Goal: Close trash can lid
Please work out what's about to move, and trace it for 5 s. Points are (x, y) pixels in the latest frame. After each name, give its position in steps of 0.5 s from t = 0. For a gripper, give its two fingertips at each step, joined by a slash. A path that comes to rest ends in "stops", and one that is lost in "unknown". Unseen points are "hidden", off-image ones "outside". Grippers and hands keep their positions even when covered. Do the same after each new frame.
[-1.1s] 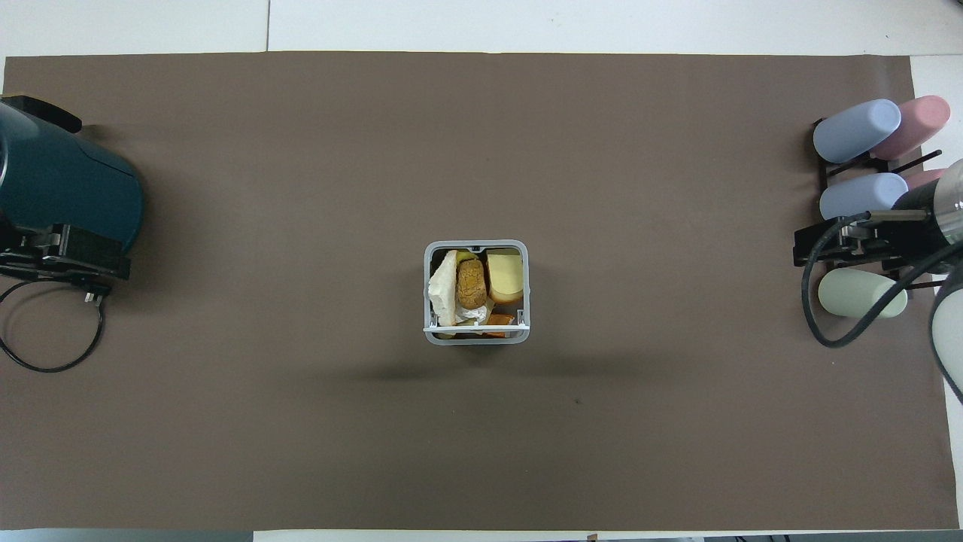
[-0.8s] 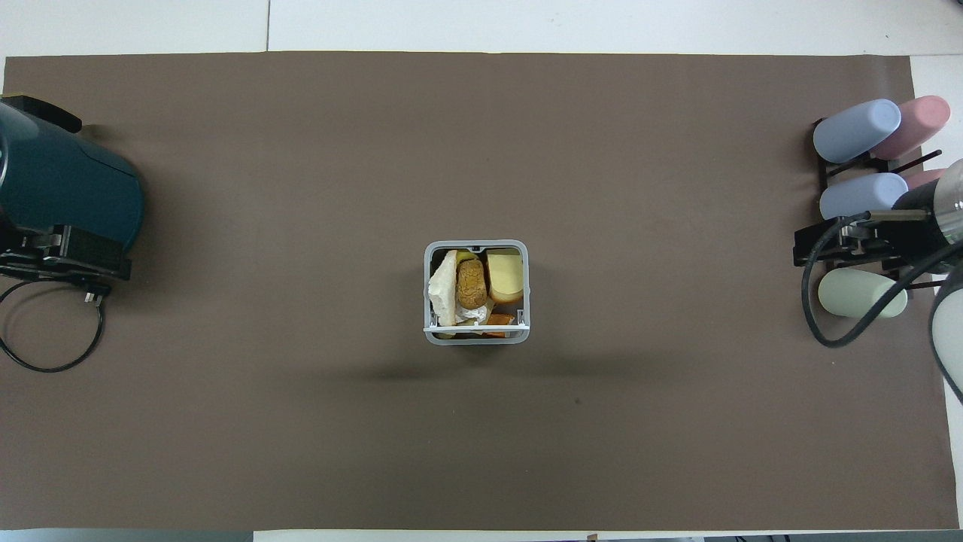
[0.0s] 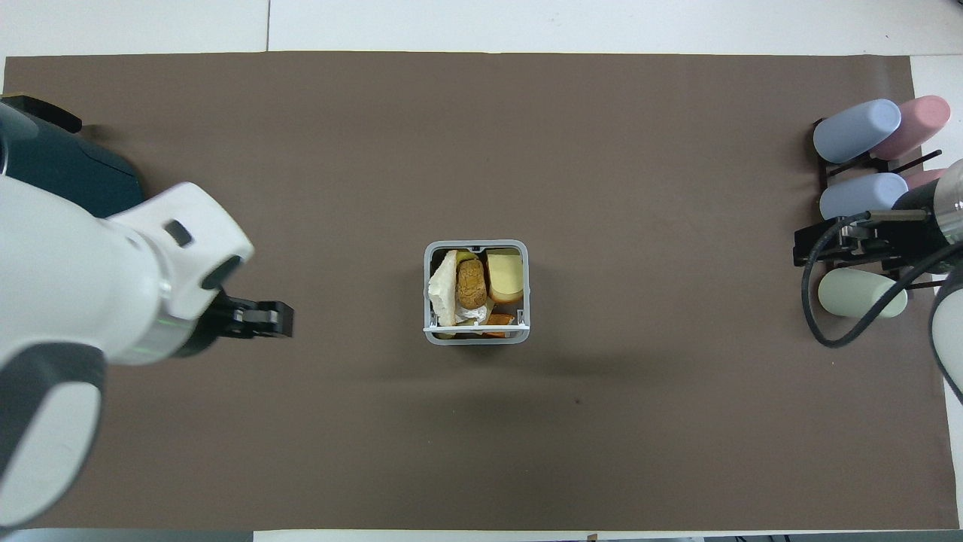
white trash can lid: (477, 328) (477, 328) (477, 328) (477, 316) (477, 292) stops
robot's left gripper: (326, 351)/(282, 350) (461, 405)/(460, 405) (467, 345)/(467, 345) (467, 300)/(467, 300) (460, 271)/(460, 272) (458, 263)/(458, 263) (458, 263)/(458, 263) (462, 262)/(461, 262) (468, 257)/(467, 257) (454, 248)/(453, 248) (361, 223)/(343, 229)

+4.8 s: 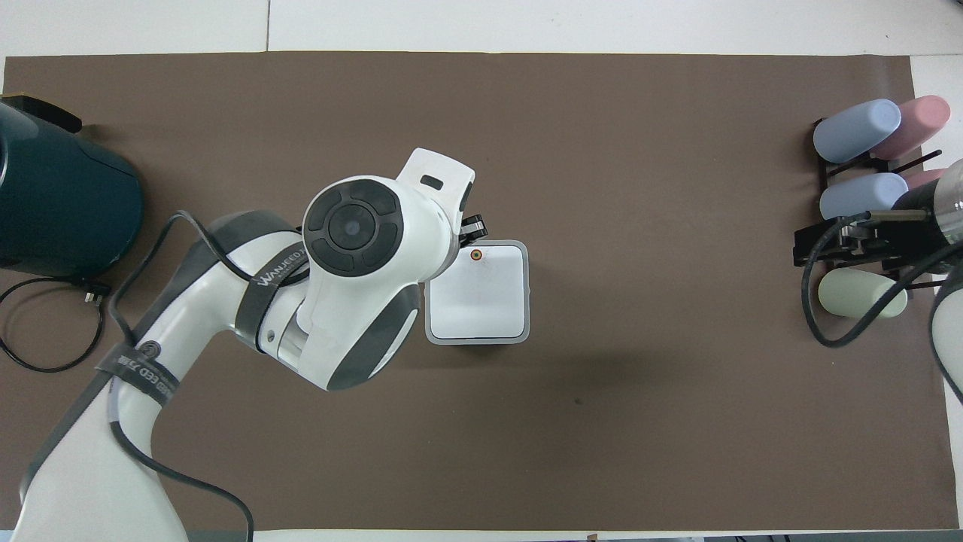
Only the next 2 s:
robot's left gripper: (429, 234)/(428, 235) (237, 214)/(185, 223) (122, 250)/(37, 255) (125, 264)/(40, 266) (142, 262)/(57, 261)

